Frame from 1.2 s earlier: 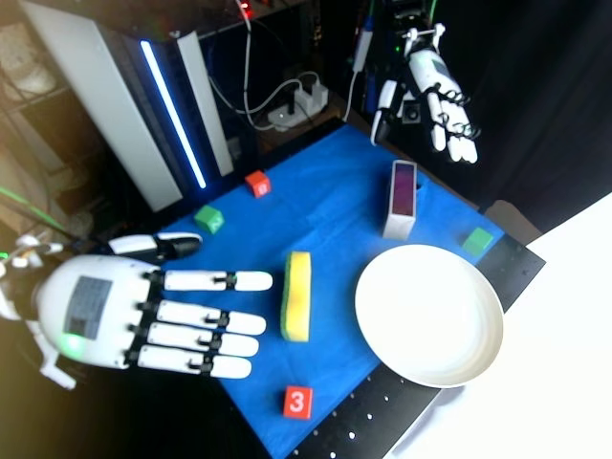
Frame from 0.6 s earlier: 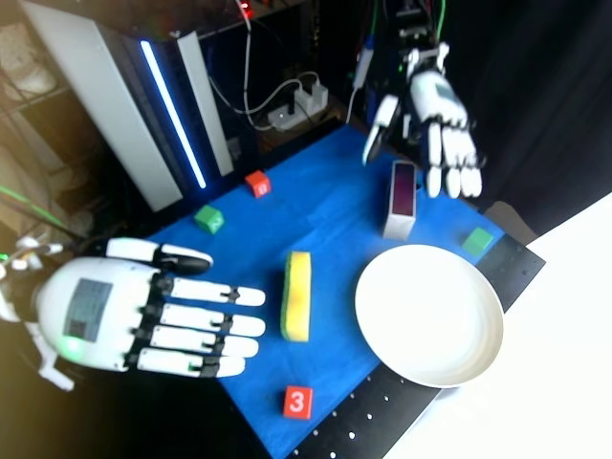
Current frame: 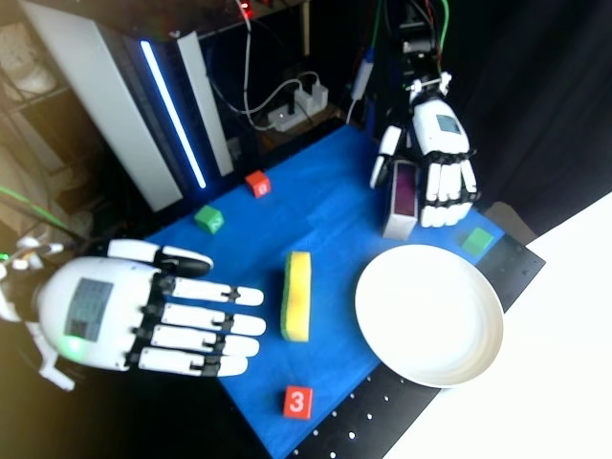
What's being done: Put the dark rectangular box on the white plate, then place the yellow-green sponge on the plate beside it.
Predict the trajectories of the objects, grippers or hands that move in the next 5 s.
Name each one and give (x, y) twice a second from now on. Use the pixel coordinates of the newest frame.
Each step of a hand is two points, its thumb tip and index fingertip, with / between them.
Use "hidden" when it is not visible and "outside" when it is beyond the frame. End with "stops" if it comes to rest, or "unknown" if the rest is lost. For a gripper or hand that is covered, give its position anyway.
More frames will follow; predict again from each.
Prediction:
dark purple rectangular box: (402, 200) (398, 189) (415, 232) (432, 275) (446, 310) stops
yellow-green sponge: (296, 296) (296, 296) (296, 296) (296, 296) (296, 296) (296, 296) (296, 296) (296, 296) (296, 296) (301, 296) (312, 292)
left robot hand: (212, 265)/(263, 297) (212, 263)/(263, 298) (214, 265)/(265, 298) (216, 268)/(268, 297) (218, 270)/(270, 296) (217, 272)/(273, 293) (224, 274)/(288, 289) (245, 275)/(319, 284) (266, 283)/(352, 280) (275, 284)/(340, 283) (287, 281)/(330, 283)
right robot hand: (373, 187)/(427, 226) (388, 172)/(410, 205) (404, 208)/(434, 246) (420, 245)/(458, 287) (426, 266)/(478, 315) (400, 215)/(479, 257) (379, 157)/(463, 171) (362, 132)/(443, 133) (359, 123)/(444, 119) (355, 123)/(439, 119) (351, 124)/(434, 121)

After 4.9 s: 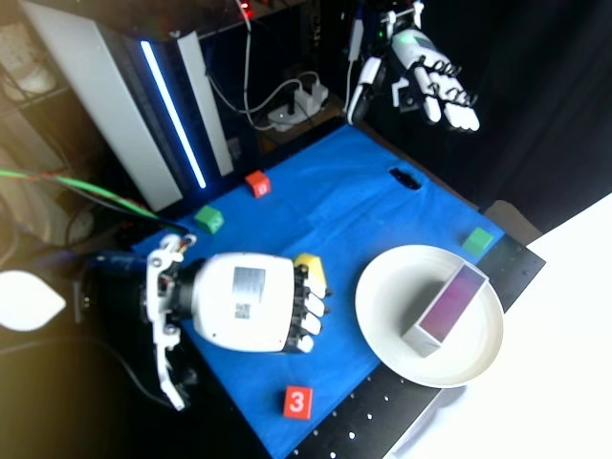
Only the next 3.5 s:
yellow-green sponge: (305, 296) (345, 273) (389, 263) (389, 287) (393, 278) stops
left robot hand: (280, 285)/(322, 287) (320, 263)/(365, 268) (370, 246)/(432, 247) (379, 246)/(495, 225) (385, 234)/(504, 213) (306, 221)/(382, 215) (226, 208)/(261, 217) (188, 207)/(186, 240)
right robot hand: (351, 124)/(434, 121) (351, 125)/(435, 122) (353, 126)/(435, 126) (350, 127)/(433, 130) (352, 125)/(434, 127) (350, 111)/(438, 96) (349, 98)/(443, 65) (354, 81)/(450, 51)

